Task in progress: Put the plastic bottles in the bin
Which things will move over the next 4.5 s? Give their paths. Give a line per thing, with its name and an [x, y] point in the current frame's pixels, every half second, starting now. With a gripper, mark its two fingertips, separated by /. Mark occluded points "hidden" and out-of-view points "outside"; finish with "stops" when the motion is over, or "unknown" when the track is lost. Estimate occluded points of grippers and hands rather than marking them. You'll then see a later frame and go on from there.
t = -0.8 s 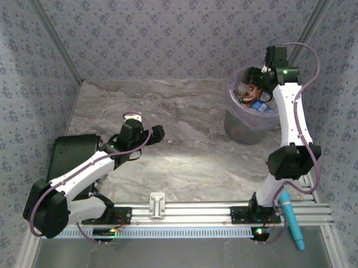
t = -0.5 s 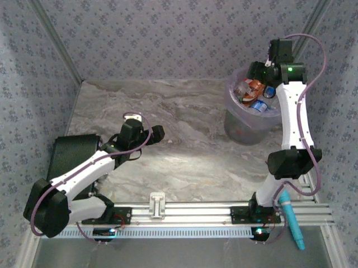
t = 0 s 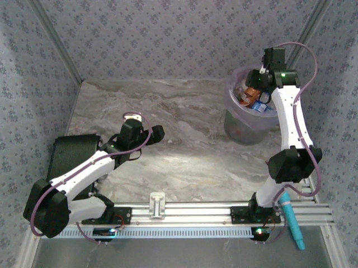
bin with purple liner: [253, 106] [231, 106] [209, 107] [187, 108] [184, 110] stops
bottle with brown label: [250, 96] [227, 102] [204, 108] [181, 114] [179, 116] stops
bottle with blue label: [260, 107] [241, 107] [222, 106] [202, 106] [195, 108] stops
bottle with red label: [240, 92] [216, 93] [193, 93] [169, 94] [165, 99] stops
robot's left gripper: [143, 134]/[161, 129] [140, 133]/[158, 129] [131, 133]/[149, 127] [123, 128]/[141, 121] [122, 124]/[141, 118] [95, 120]/[116, 114] [91, 135]/[111, 130] [91, 132]/[111, 127] [96, 129]/[115, 125] [100, 128]/[119, 125]
robot's right gripper: [251, 81]/[262, 85] [226, 91]/[235, 94] [201, 95]/[208, 98] [168, 111]/[176, 111] [169, 101]/[182, 98] [235, 82]/[257, 84] [245, 122]/[264, 126] [241, 123]/[260, 125] [238, 129]/[258, 130] [239, 128]/[259, 129]

